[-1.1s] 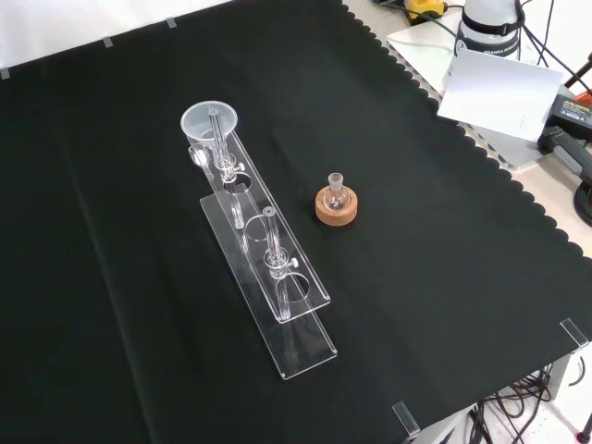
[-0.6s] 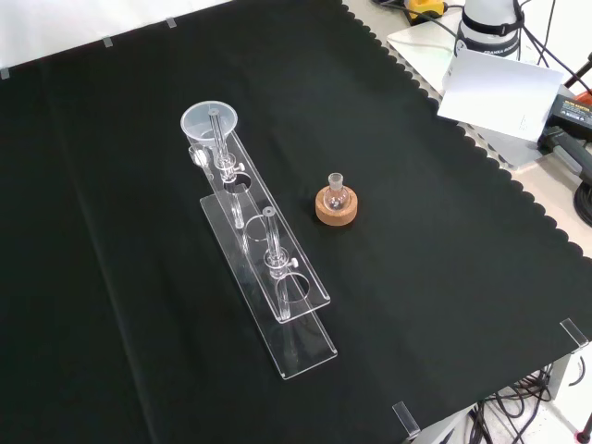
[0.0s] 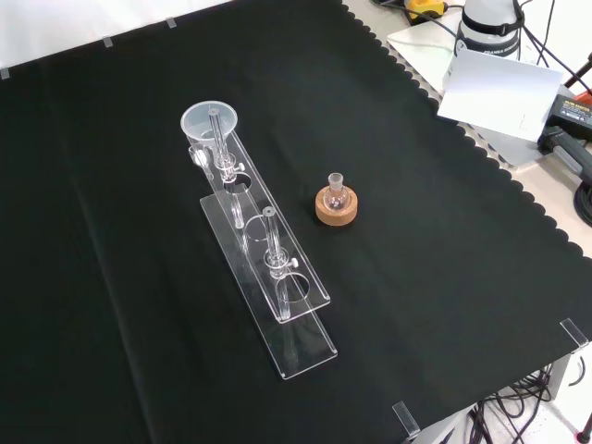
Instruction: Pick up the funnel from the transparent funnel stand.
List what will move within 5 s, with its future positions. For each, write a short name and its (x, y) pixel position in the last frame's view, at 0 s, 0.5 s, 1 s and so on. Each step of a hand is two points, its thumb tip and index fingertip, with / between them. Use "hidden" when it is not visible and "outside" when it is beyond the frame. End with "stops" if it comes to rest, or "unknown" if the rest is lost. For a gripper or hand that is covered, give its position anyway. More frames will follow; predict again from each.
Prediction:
five-fingered robot hand: outside outside outside (239, 31)/(162, 18) (237, 71)/(152, 60) (240, 97)/(151, 92) (245, 111)/(152, 114) (249, 119)/(155, 123) (248, 127)/(157, 133) (249, 130)/(161, 137) (250, 133)/(166, 141)

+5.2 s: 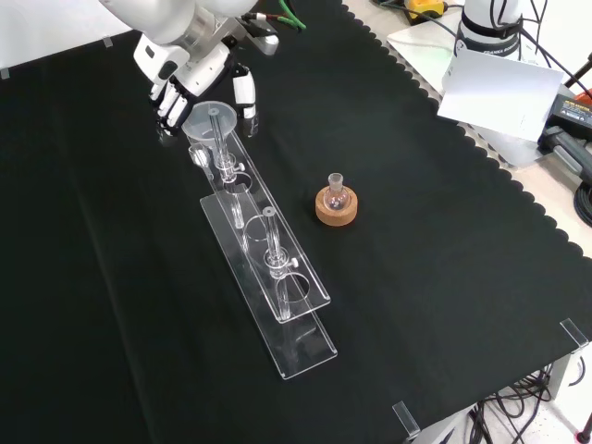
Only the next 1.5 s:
translucent plastic funnel: (210, 130) (213, 118) (216, 93) (218, 68)
five-fingered robot hand: (251, 134)/(167, 142) (249, 129)/(176, 131) (250, 110)/(179, 106) (252, 88)/(178, 80)

